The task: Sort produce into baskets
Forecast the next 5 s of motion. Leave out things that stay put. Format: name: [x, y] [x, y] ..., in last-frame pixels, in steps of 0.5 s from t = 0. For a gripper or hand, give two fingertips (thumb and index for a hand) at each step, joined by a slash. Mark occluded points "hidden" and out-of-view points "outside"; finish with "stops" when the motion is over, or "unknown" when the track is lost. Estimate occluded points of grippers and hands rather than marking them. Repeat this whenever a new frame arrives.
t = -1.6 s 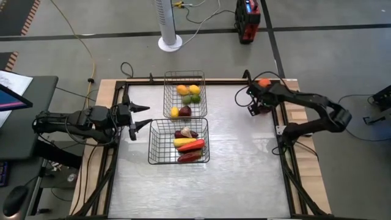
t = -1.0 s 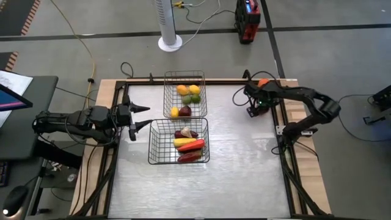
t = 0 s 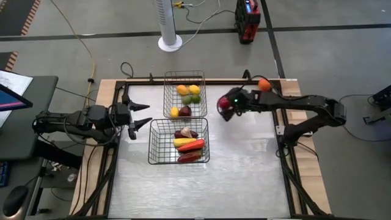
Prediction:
dark red apple: [225, 103] [214, 104] [202, 106] [195, 106] stops
red pomegranate: hidden hidden hidden [265, 97] hidden hidden hidden hidden [211, 133] [211, 125] [209, 124]
robot's right gripper: [221, 110]/[230, 102] [189, 113]/[196, 99] [208, 100]/[217, 87] [243, 98]/[256, 91] [255, 96]/[269, 92] [253, 98]/[267, 94] [234, 113]/[245, 107] [227, 115]/[238, 107] [219, 123]/[228, 114] [215, 133]/[221, 120] [210, 126]/[215, 113]

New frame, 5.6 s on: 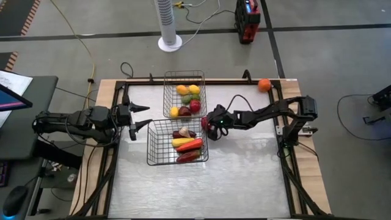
red pomegranate: [206, 123] [210, 119] [213, 114] [207, 113] [201, 112] [196, 111] stops
orange: [264, 85] [264, 85] [264, 85] [264, 85] [264, 85] [264, 85] [264, 85] [262, 87] [254, 98] [244, 115] [244, 115]
robot's right gripper: [204, 130]/[209, 117] [210, 127]/[214, 116] [209, 120]/[215, 107] [188, 109]/[194, 96] [191, 104]/[197, 90] [236, 73]/[249, 67] [252, 72]/[265, 70] [255, 79]/[267, 76] [247, 98]/[259, 93] [236, 115]/[246, 107] [233, 114]/[241, 104]

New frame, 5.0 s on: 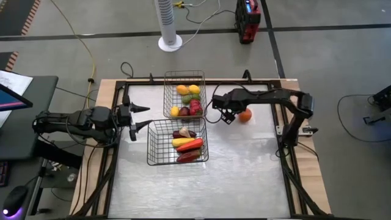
orange: [244, 115] hidden hidden [240, 114] [223, 110] [205, 106] [192, 103] [180, 100] stops
robot's left gripper: [150, 109]/[152, 120] [150, 110]/[152, 121] [150, 110]/[152, 121] [150, 110]/[152, 120] [150, 109]/[152, 120] [150, 108]/[152, 119] [150, 109]/[152, 119] [150, 108]/[152, 120] [131, 99]/[134, 109] [135, 100]/[138, 110] [139, 105]/[143, 114]
robot's right gripper: [233, 114]/[241, 104] [233, 114]/[244, 106] [236, 117]/[247, 109] [236, 116]/[246, 110] [215, 110]/[223, 102] [194, 106]/[202, 96] [185, 103]/[193, 91] [204, 105]/[214, 94] [221, 123]/[230, 112] [233, 120]/[241, 110] [236, 120]/[240, 110]

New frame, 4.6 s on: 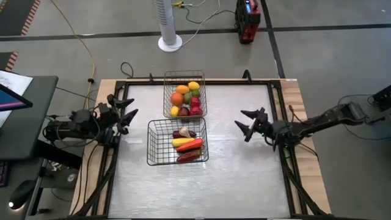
robot's left gripper: [134, 100]/[138, 110] [141, 107]/[145, 117] [148, 114]/[151, 124] stops
robot's right gripper: [234, 121]/[241, 110] [236, 123]/[239, 112] [234, 128]/[236, 117] [233, 127]/[235, 118] [235, 132]/[236, 121] [239, 132]/[240, 122] stops

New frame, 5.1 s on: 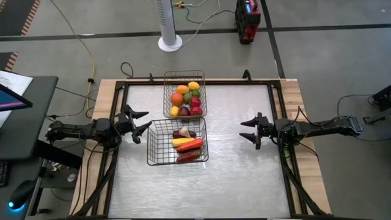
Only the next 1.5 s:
human hand: outside [1, 196]/[9, 188] [4, 199]/[18, 185] [4, 200]/[20, 185]

